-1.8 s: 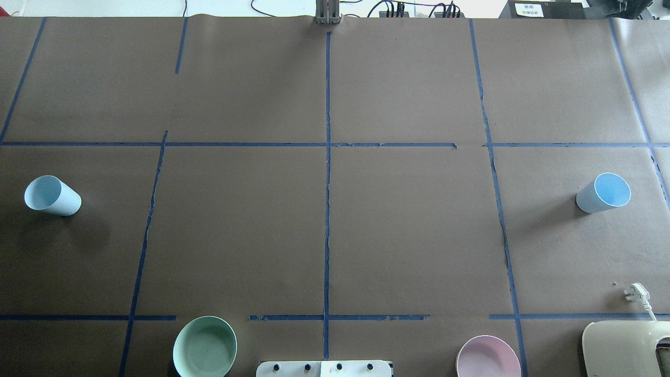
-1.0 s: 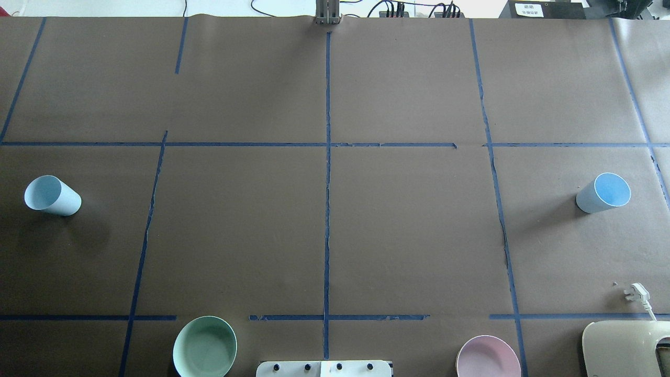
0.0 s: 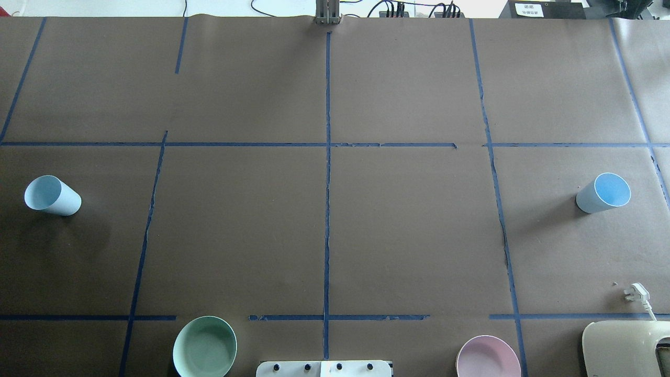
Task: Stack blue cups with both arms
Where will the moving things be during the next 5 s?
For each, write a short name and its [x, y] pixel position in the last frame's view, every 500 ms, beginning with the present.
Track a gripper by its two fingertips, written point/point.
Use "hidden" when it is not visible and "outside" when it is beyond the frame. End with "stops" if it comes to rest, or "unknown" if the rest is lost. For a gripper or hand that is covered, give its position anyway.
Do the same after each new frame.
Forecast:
light blue cup: [52, 196] [52, 196] [52, 196] [52, 196] [53, 197] [81, 180] [159, 154] [244, 170] [325, 191] [330, 196] [329, 196]
robot's left gripper: outside outside/[32, 175] [12, 192]/[51, 194] [22, 198]/[54, 200] [41, 200]/[43, 200] [62, 192]/[63, 192] [145, 157]/[147, 157] [267, 172]/[268, 172] [311, 195]/[313, 195] [315, 200]/[318, 200] [292, 197]/[327, 192]

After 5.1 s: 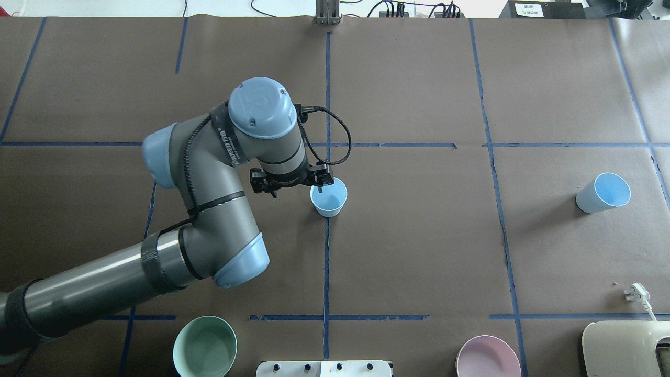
blue cup: [604, 193] [604, 193] [604, 193] [604, 193] [604, 193] [604, 193] [604, 193] [604, 193] [604, 193] [596, 190] [543, 154]
robot's left gripper: [278, 193]/[317, 189] [168, 166]/[212, 170] outside/[24, 141] outside outside stops
robot's right gripper: outside outside outside outside [667, 174]/outside [632, 184]/[669, 182] [616, 188]/[652, 186] [603, 198]/[638, 194] [601, 199]/[617, 197] [604, 196]/[606, 196] [547, 161]/[549, 161]

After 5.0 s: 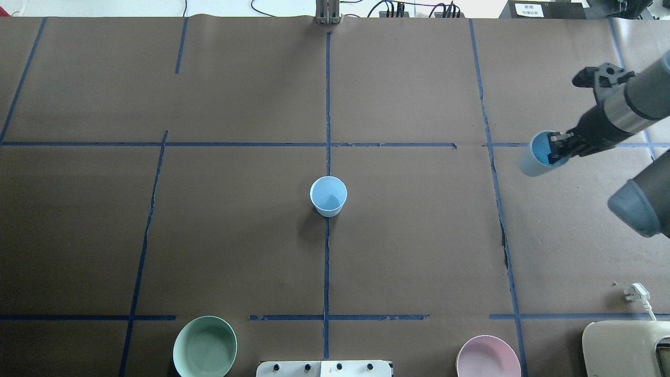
blue cup: [544, 154] [424, 151] [348, 165] [324, 182] [331, 195] stops
robot's right gripper: [549, 162]/[551, 162] [426, 155]/[428, 155] [350, 178]/[352, 179] [341, 190]/[343, 190] [335, 188]/[349, 191] [331, 166]/[373, 176] [434, 113]/[476, 116] [602, 113]/[639, 105] outside outside outside

